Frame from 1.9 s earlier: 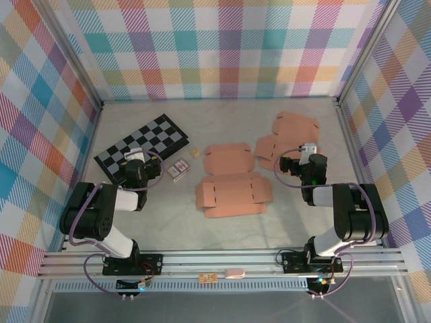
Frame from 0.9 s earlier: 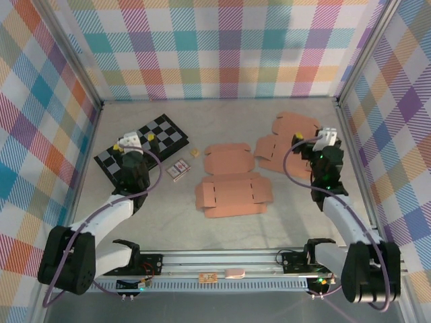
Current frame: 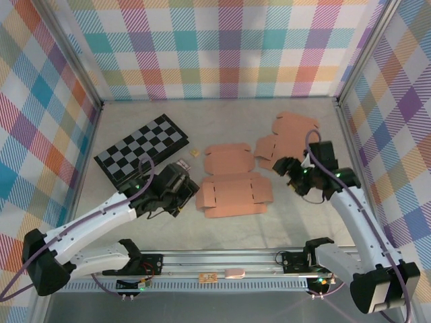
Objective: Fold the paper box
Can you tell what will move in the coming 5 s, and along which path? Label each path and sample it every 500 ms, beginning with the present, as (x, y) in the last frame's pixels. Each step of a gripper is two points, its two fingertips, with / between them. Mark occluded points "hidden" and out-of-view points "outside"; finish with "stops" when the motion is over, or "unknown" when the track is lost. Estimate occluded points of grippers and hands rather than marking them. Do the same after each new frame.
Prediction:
salmon paper box blank: (232, 182) (232, 182) (232, 182) (232, 181) (231, 179) (231, 177) (232, 175) (232, 172) (236, 161) (246, 157) (258, 169)
robot's left gripper: (183, 204)/(195, 191) (202, 215)/(208, 199) (206, 209)/(210, 195) (203, 210)/(206, 200) (207, 203)/(207, 199) (209, 197)/(209, 197) (212, 192)/(212, 192) (212, 192)/(212, 192) (203, 196)/(205, 180) (165, 160)/(170, 146) (205, 162)/(211, 155)
robot's right gripper: (274, 169)/(286, 182) (260, 175)/(271, 187) (259, 177)/(269, 189) (258, 175)/(267, 188) (258, 178)/(267, 190) (259, 187)/(267, 199) (246, 196)/(254, 209) (240, 191)/(244, 199) (239, 177)/(239, 177) (244, 133)/(244, 134) (263, 149)/(264, 149)

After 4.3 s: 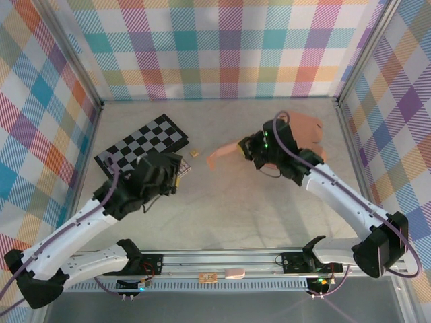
salmon paper box blank: (241, 152) (253, 164) (260, 172) (251, 166) (249, 164) (249, 159) (249, 157) (250, 158) (248, 163) (240, 168) (237, 168)
robot's left gripper: (177, 176)/(180, 160) (191, 157)/(197, 149) (191, 160)/(199, 152) (189, 176)/(195, 171) (207, 172)/(210, 166) (217, 166)/(220, 159) (222, 165)/(226, 158) (223, 166)/(230, 159) (220, 171)/(228, 164) (194, 174)/(203, 165) (192, 149)/(199, 142)
robot's right gripper: (239, 145)/(239, 145) (255, 140)/(256, 140) (247, 143)/(247, 143) (243, 138)/(243, 138) (254, 133)/(254, 133) (256, 130)/(256, 131) (257, 131)/(257, 132) (258, 132)/(258, 132) (256, 135)/(256, 136) (242, 136)/(242, 136) (237, 141)/(237, 142)

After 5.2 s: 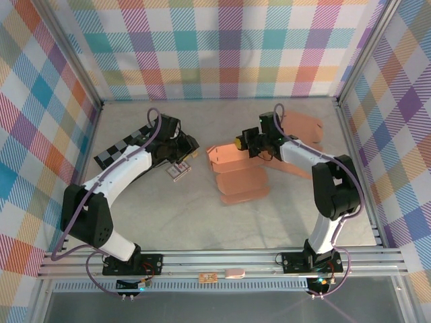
salmon paper box blank: (239, 171) (240, 170) (242, 173) (242, 171) (231, 175) (228, 177) (229, 179) stops
robot's left gripper: (189, 155)/(196, 148) (188, 163)/(195, 159) (196, 165)/(202, 163) (204, 169)/(210, 169) (196, 166)/(204, 167) (176, 170)/(184, 170) (185, 174)/(193, 174) (194, 174)/(201, 175) (199, 173)/(206, 174) (203, 172)/(209, 174) (204, 174)/(212, 176)
robot's right gripper: (235, 142)/(235, 143) (232, 141)/(232, 142) (232, 145)/(232, 145) (233, 144)/(233, 145) (224, 147)/(224, 147) (220, 150)/(220, 150) stops

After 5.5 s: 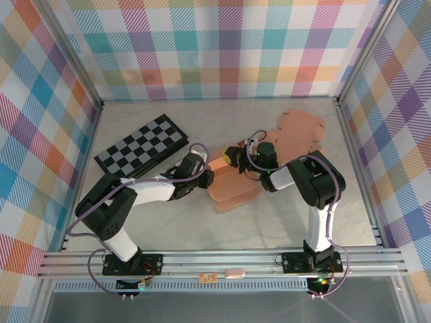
salmon paper box blank: (232, 178) (231, 175) (230, 174) (230, 174) (230, 173) (230, 172) (230, 169) stops
robot's left gripper: (203, 173)/(211, 174) (205, 170)/(212, 171) (205, 168)/(210, 169) (205, 166)/(208, 166) (207, 164)/(208, 164) (207, 165)/(207, 165) (205, 159)/(206, 159) stops
robot's right gripper: (222, 152)/(222, 153) (222, 152)/(222, 152) (222, 151)/(222, 151) (223, 150)/(223, 150) (224, 149)/(224, 149) (228, 144)/(230, 156) (254, 123)/(259, 137) (246, 122)/(255, 133) (253, 141)/(262, 150) (247, 147)/(254, 154) (248, 149)/(256, 156)

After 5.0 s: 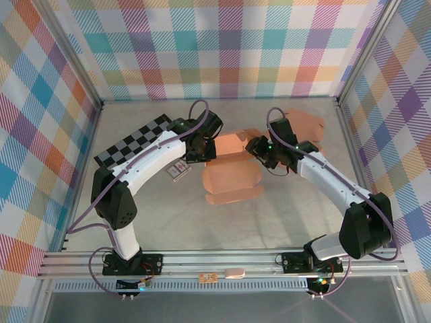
salmon paper box blank: (232, 167) (232, 167) (232, 165) (232, 165) (230, 151) (228, 138) (228, 138) (228, 139) (228, 139) (228, 141) (229, 144)
robot's left gripper: (203, 158)/(204, 158) (204, 158)/(205, 158) (204, 157)/(205, 157) (204, 156)/(204, 156) (199, 138)/(200, 138) (207, 133)/(208, 133) (210, 135)/(211, 135) (210, 135)/(211, 135) (210, 136)/(211, 135) (210, 137)/(211, 137) (212, 140)/(212, 140)
robot's right gripper: (248, 149)/(257, 156) (248, 151)/(254, 156) (242, 146)/(249, 152) (241, 143)/(250, 151) (268, 107)/(275, 116) (264, 114)/(268, 119) (258, 112)/(261, 115) (252, 113)/(256, 115) (246, 115)/(251, 117) (241, 121)/(247, 121) (240, 123)/(246, 122)

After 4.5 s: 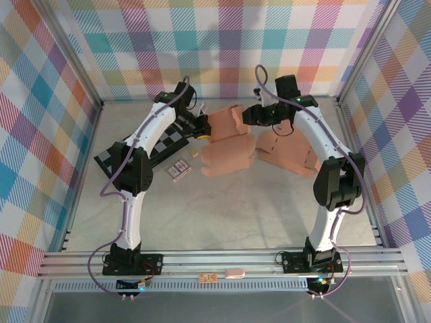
salmon paper box blank: (228, 141) (229, 144) (231, 146) (234, 148) (234, 149) (234, 149) (236, 147) (236, 148) (236, 153) (236, 158) (235, 160)
robot's left gripper: (210, 137)/(211, 137) (212, 140)/(212, 140) (212, 143)/(213, 143) (214, 144)/(215, 143) (215, 143)/(216, 142) (213, 143)/(214, 143) (214, 141)/(215, 141) (215, 142)/(216, 142) (215, 143)/(216, 142) (213, 153)/(217, 151) (212, 152)/(220, 149)
robot's right gripper: (241, 121)/(247, 121) (240, 123)/(246, 122) (246, 124)/(248, 123) (248, 120)/(250, 119) (250, 117)/(251, 117) (248, 129)/(256, 127) (253, 127)/(254, 127) (252, 128)/(256, 126) (251, 124)/(253, 124) (254, 136)/(254, 136) (254, 139)/(255, 139)

